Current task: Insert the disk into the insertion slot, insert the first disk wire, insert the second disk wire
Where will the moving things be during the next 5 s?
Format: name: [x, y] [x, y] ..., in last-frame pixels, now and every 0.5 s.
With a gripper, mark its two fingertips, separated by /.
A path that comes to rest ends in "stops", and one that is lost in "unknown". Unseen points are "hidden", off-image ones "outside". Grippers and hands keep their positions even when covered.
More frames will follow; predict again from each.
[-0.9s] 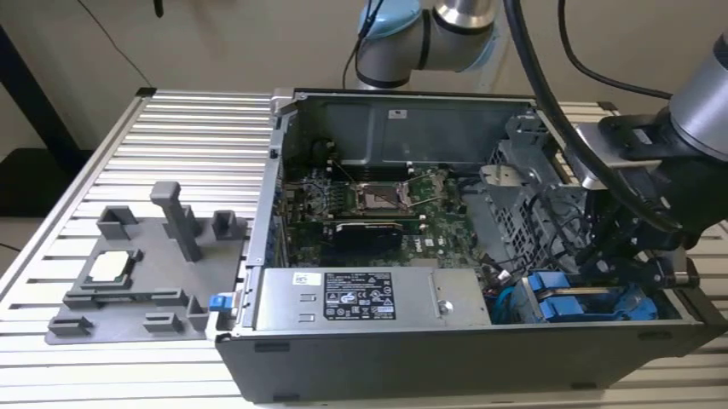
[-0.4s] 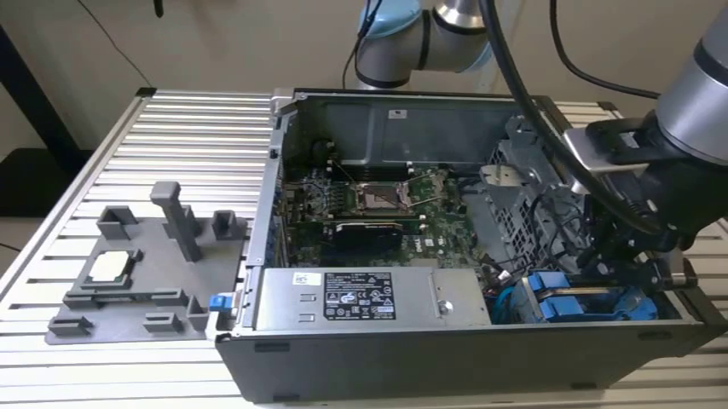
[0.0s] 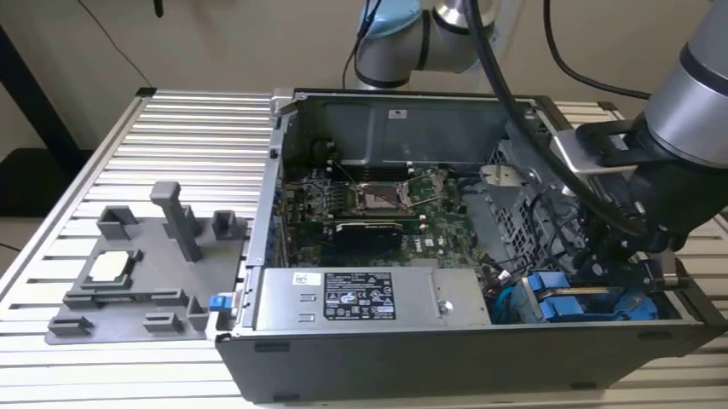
gripper: [584, 270]/[587, 275] [582, 269]/[585, 274] [586, 268]/[589, 273] [586, 269]/[588, 274] [584, 270]/[586, 275] [582, 272]/[585, 277] [581, 273]/[584, 280] [581, 269]/[586, 281] [582, 267]/[588, 279] [588, 259]/[595, 272] [599, 247]/[606, 259]

